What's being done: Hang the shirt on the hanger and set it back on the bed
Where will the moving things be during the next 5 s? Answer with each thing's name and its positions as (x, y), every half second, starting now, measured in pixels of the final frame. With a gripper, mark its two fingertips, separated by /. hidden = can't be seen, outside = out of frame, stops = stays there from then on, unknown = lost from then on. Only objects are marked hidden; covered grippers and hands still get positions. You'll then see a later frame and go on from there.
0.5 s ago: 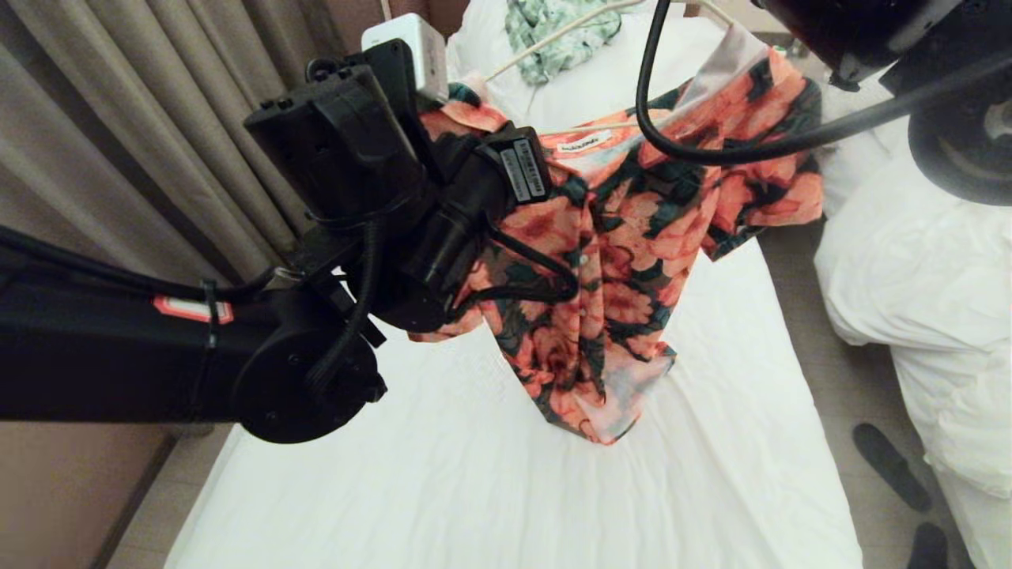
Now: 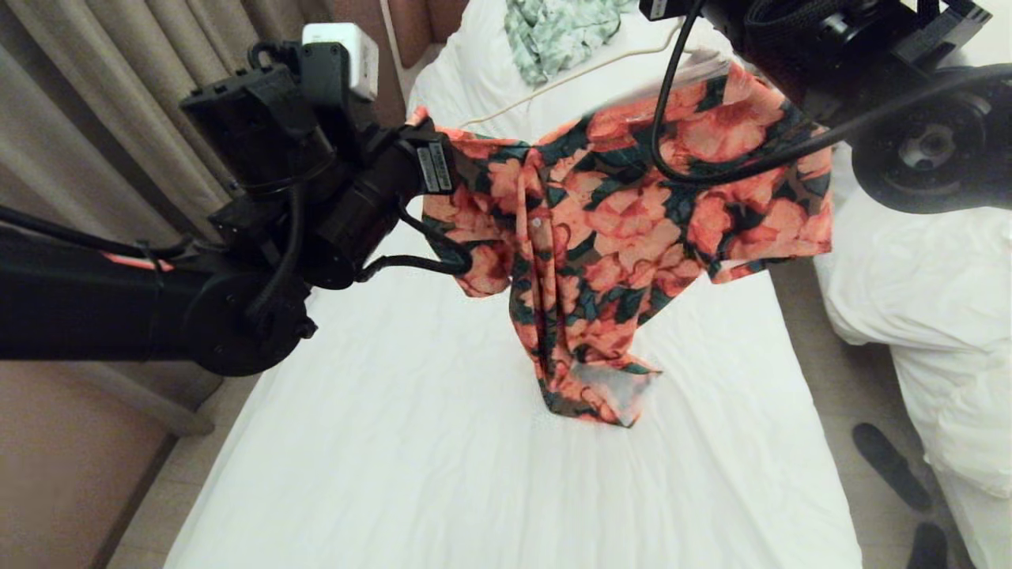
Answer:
orange floral shirt: (620, 224) (640, 240) (661, 256) (646, 283) (610, 340) (609, 364) stops
thin cream hanger: (636, 95) (632, 115) (629, 134) (595, 150) (560, 190) (612, 307) (643, 363) (626, 365) stops
robot's left gripper: (425, 125)/(426, 125) (455, 169)/(457, 169) (423, 166)/(474, 174) (365, 125)/(369, 125) (342, 115)/(344, 115) (340, 110)/(341, 110) (337, 106)/(339, 106) (319, 101)/(320, 101) (269, 101)/(270, 102) (55, 160)/(58, 160) outside
robot's right gripper: outside outside outside outside (604, 44)/(607, 46) (608, 207)/(611, 207) (630, 268)/(632, 268) (615, 285)/(651, 285) (686, 311)/(688, 311) (824, 272)/(825, 272) outside

